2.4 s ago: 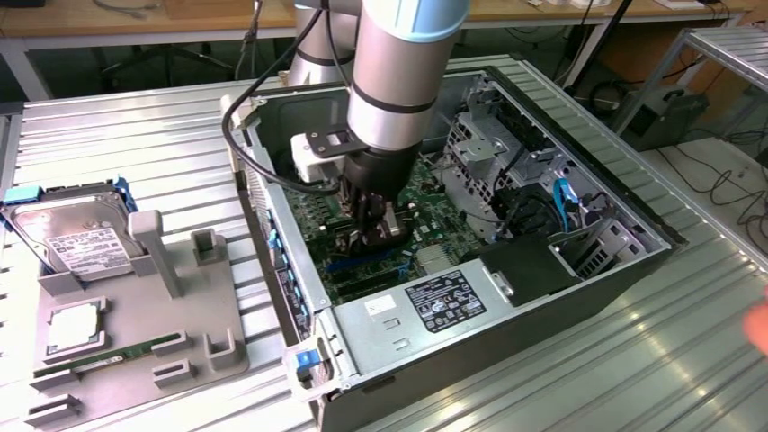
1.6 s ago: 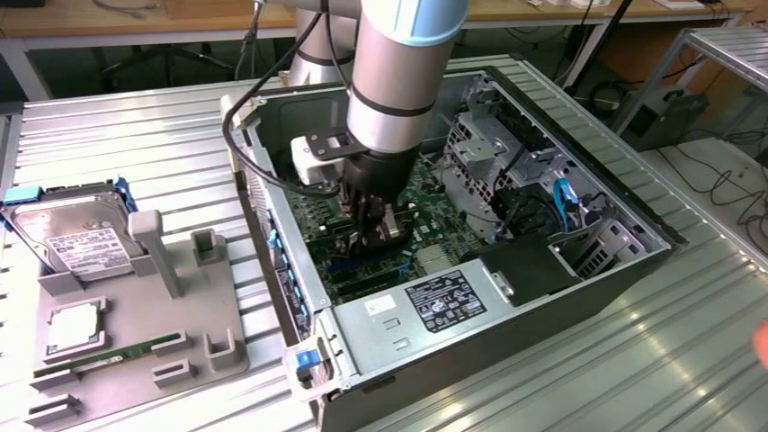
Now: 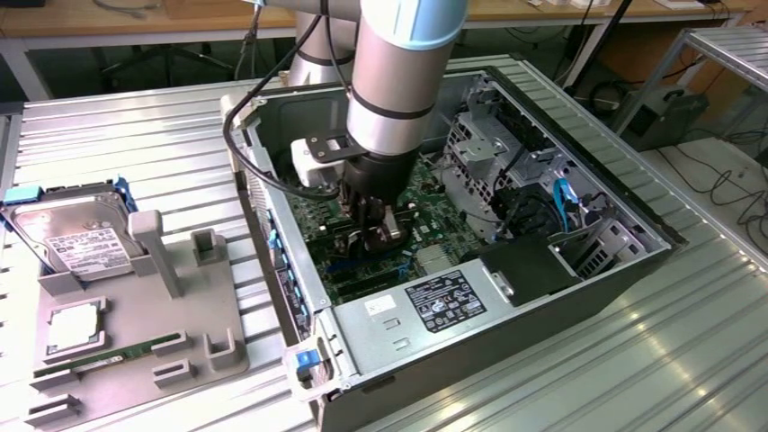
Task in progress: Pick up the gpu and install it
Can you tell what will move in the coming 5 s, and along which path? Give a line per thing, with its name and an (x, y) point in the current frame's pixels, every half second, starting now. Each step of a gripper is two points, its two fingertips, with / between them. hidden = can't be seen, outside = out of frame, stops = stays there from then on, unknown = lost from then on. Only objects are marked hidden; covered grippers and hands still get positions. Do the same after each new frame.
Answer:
gripper: (357, 237)/(364, 250) (356, 233)/(365, 251) (357, 226)/(366, 244) (358, 217)/(367, 236) (365, 220)/(370, 230) (375, 222)/(376, 223) (376, 222)/(377, 222) (376, 222)/(377, 222) (375, 223)/(375, 223) (369, 224)/(369, 225) (364, 224)/(364, 224)

